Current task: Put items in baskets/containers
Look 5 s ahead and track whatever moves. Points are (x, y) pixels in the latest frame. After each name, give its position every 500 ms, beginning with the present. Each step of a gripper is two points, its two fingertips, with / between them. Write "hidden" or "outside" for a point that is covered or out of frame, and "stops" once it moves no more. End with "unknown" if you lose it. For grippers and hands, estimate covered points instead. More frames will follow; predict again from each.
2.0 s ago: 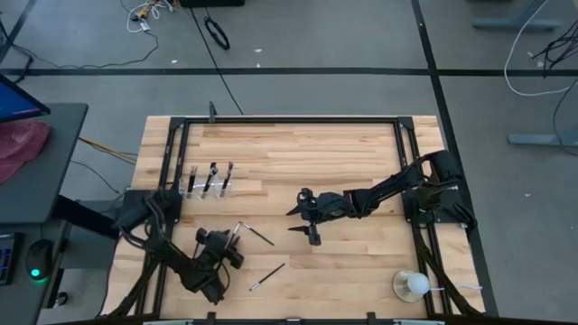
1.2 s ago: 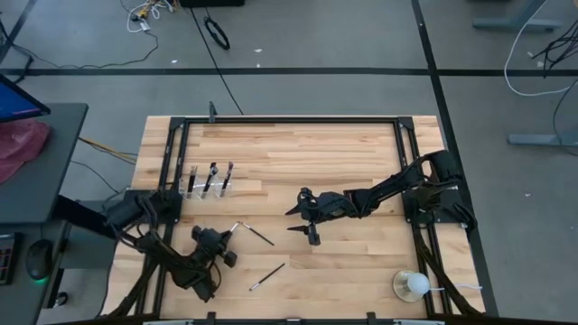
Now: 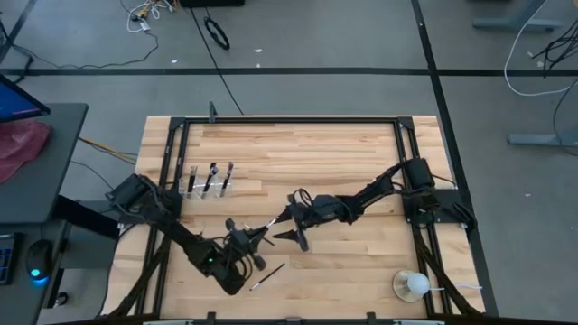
black makeup brush with silver ferrule: (260, 232) (268, 230) (270, 229) (274, 222) (270, 218) (235, 197) (216, 168) (217, 169) (219, 170) (223, 174) (228, 177)
robot's left gripper: (266, 227)/(267, 228) (270, 229)/(271, 230) (272, 226)/(276, 232) (281, 218)/(285, 227) (279, 222)/(279, 224) (242, 191)/(243, 192) (220, 163)/(221, 164) (223, 163)/(225, 163) (224, 164)/(225, 164) (227, 166)/(229, 167) (232, 171)/(234, 173)
robot's right gripper: (273, 237)/(270, 224) (270, 231)/(269, 227) (277, 223)/(277, 222) (278, 222)/(278, 221) (280, 217)/(279, 212) (292, 215)/(291, 207) stops

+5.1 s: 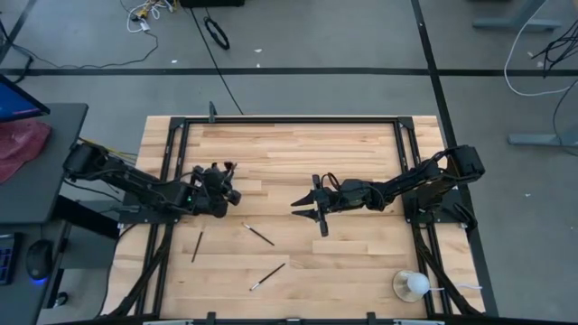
thin black makeup brush: (198, 244) (198, 244) (198, 244) (198, 244) (198, 244) (198, 244) (199, 243) (200, 241) (222, 233) (242, 227) (251, 224)
robot's left gripper: (231, 171)/(234, 173) (243, 173)/(248, 180) (244, 220)/(247, 227) (209, 227)/(217, 235) (196, 232)/(203, 238) (194, 230)/(201, 236) (199, 235)/(203, 239) (205, 236)/(205, 236) (235, 231)/(235, 232) (250, 221)/(251, 221) (257, 221)/(257, 221)
robot's right gripper: (291, 212)/(291, 205) (291, 212)/(291, 206) (292, 213)/(291, 207) (292, 213)/(291, 207) (292, 213)/(291, 207) (292, 213)/(291, 207) (292, 212)/(291, 205) (292, 212)/(291, 205) (293, 213)/(292, 207) (277, 227)/(276, 218) (262, 223)/(261, 216)

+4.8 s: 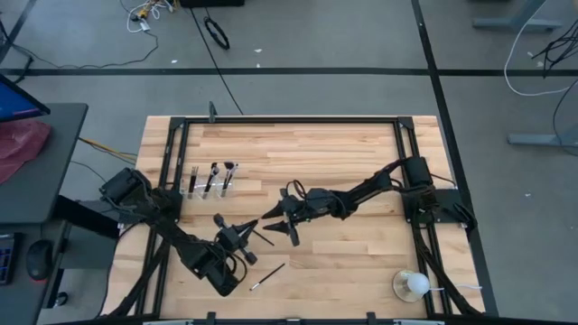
black makeup brush with silver ferrule: (229, 180) (229, 180) (229, 180) (229, 180) (229, 180) (229, 180) (229, 180) (229, 180) (228, 185) (227, 197) (225, 208)
thin black makeup brush: (251, 225) (252, 224) (255, 225) (258, 225) (256, 221) (233, 201) (210, 180) (195, 169) (195, 175) (199, 183) (205, 188)
clear plastic organizer: (206, 188) (206, 188) (206, 188) (206, 188) (206, 188) (206, 188) (206, 188) (206, 188) (206, 193) (204, 200) (201, 204)
black fan makeup brush: (227, 180) (227, 180) (227, 180) (227, 180) (227, 180) (227, 180) (227, 180) (226, 180) (224, 185) (224, 193) (225, 199)
robot's left gripper: (257, 221)/(257, 222) (257, 220)/(258, 220) (258, 219)/(260, 221) (264, 216)/(269, 224) (267, 222)/(268, 222) (238, 201)/(238, 201) (208, 158)/(209, 159) (199, 159)/(199, 159) (197, 166)/(199, 167) (198, 167)/(205, 171) (211, 173)/(217, 178)
robot's right gripper: (263, 228)/(261, 218) (260, 218)/(260, 214) (259, 219)/(259, 219) (261, 221)/(261, 221) (262, 221)/(262, 220) (272, 218)/(270, 209) (272, 222)/(270, 214) stops

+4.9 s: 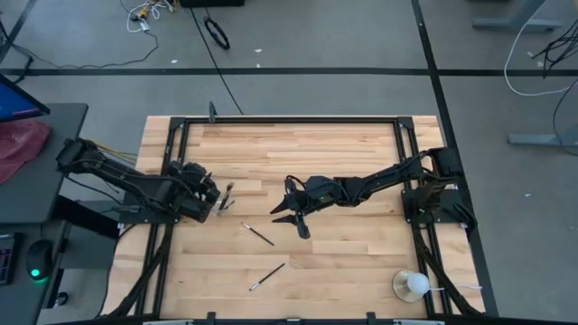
thin black makeup brush: (204, 185) (207, 194) (209, 202) stops
thin black makeup brush: (257, 234) (257, 234) (257, 234) (257, 234) (258, 231) (259, 222) (274, 212) (284, 217) (287, 228) (287, 232) (274, 229)
robot's left gripper: (205, 169)/(211, 173) (232, 215)/(233, 218) (231, 232)/(232, 232) (244, 213)/(245, 214) (245, 213)/(246, 213) (246, 213)/(246, 214) (247, 215)/(248, 215) (259, 217)/(261, 220) (268, 223)/(274, 240) (283, 227)/(285, 242) (287, 229)/(288, 234)
robot's right gripper: (272, 222)/(271, 214) (274, 223)/(272, 215) (275, 227)/(274, 220) (262, 241)/(260, 229) (262, 232)/(261, 225) (271, 217)/(271, 215) (280, 210)/(280, 210) (289, 215)/(289, 214) (292, 228)/(292, 227) stops

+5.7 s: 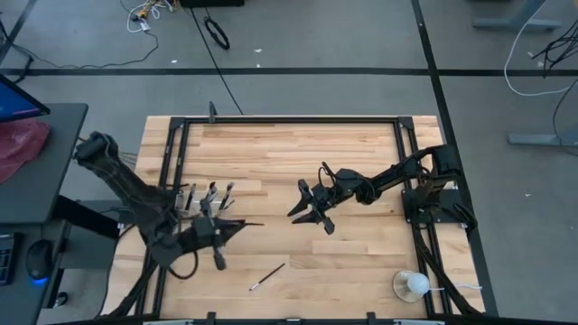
thin black makeup brush: (247, 224) (224, 203) (208, 187) (215, 190) (217, 192) (224, 195) stops
black makeup brush with silver ferrule: (267, 277) (267, 277) (267, 277) (267, 277) (267, 277) (267, 277) (268, 277) (270, 273) (270, 256) (276, 245) (283, 236)
robot's left gripper: (247, 221)/(247, 222) (225, 197)/(225, 198) (222, 192)/(223, 194) (223, 196)/(224, 198) (221, 194)/(226, 200) (239, 193)/(243, 201) (261, 222)/(263, 227) (265, 229)/(267, 232) (264, 231)/(266, 234) (262, 237)/(264, 240) (262, 237)/(263, 240)
robot's right gripper: (291, 222)/(288, 215) (289, 219)/(286, 213) (289, 220)/(286, 214) (289, 220)/(286, 214) (289, 220)/(286, 214) (290, 224)/(287, 218) (290, 256)/(285, 247) (283, 274)/(278, 267) (278, 254)/(277, 250) (286, 239)/(286, 237) (302, 233)/(301, 232)

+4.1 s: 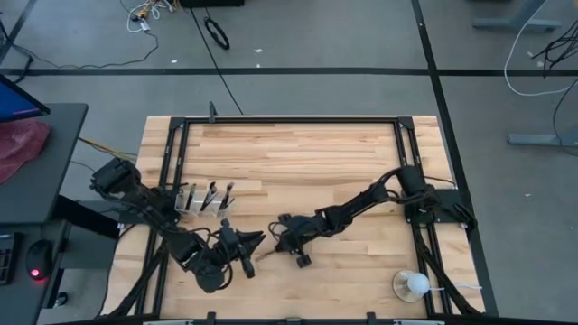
black makeup brush with silver ferrule: (270, 253) (277, 243) (283, 235) (285, 234) (286, 232) (293, 230) (306, 233) (312, 241) (300, 235) (270, 217) (240, 199)
robot's left gripper: (264, 232)/(266, 235) (262, 237)/(263, 240) (262, 237)/(264, 240) (263, 239)/(265, 242) (267, 234)/(269, 237) (269, 231)/(271, 234) (275, 233)/(277, 237) (305, 232)/(307, 248) (312, 241)/(313, 248) (296, 237)/(296, 239) (257, 204)/(258, 204)
robot's right gripper: (279, 248)/(278, 245) (290, 237)/(289, 235) (303, 233)/(303, 232) (295, 236)/(294, 228) (287, 237)/(285, 230) (293, 229)/(293, 229) (309, 234)/(309, 234) (316, 244)/(316, 243) (315, 244)/(315, 244) (312, 237)/(310, 232) (310, 236)/(307, 228)

